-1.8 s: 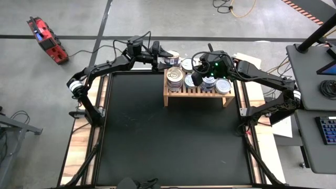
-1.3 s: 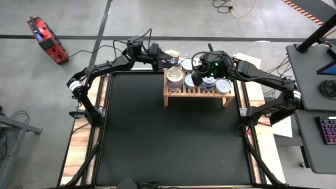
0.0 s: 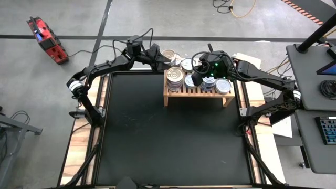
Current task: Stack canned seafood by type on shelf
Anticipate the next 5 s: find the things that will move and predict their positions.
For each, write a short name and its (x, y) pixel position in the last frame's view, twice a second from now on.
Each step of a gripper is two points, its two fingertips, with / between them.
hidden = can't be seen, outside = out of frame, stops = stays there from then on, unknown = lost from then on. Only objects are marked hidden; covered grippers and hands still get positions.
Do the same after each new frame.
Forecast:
left gripper: (171, 61)/(171, 67) (171, 61)/(171, 67) (171, 61)/(171, 67) (171, 61)/(171, 67) (171, 61)/(171, 67) (171, 61)/(171, 67) (171, 61)/(171, 67) (171, 62)/(172, 67) (173, 62)/(173, 67) (166, 63)/(165, 66) (154, 64)/(154, 66)
right gripper: (192, 68)/(192, 70) (192, 68)/(192, 70) (186, 60)/(187, 62) (181, 54)/(181, 56) (177, 53)/(178, 55) (175, 56)/(177, 57) (175, 58)/(176, 59) (177, 58)/(178, 60) (179, 57)/(180, 59) (181, 53)/(182, 54) (184, 53)/(185, 55)

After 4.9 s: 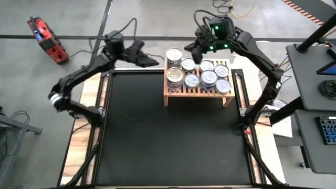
left gripper: (159, 63)/(158, 65) (135, 67)/(138, 74) (131, 69)/(133, 80) (118, 77)/(116, 90) (114, 90)/(111, 102) (126, 95)/(125, 106) (129, 94)/(131, 101) (132, 97)/(133, 105) stops
right gripper: (184, 48)/(185, 49) (184, 74)/(185, 75) (193, 81)/(194, 83) (210, 95)/(211, 97) (220, 104)/(221, 106) (221, 107)/(222, 109) (219, 108)/(220, 110) (219, 108)/(220, 110) (219, 108)/(220, 110) (219, 111)/(220, 113) (219, 115)/(220, 118)

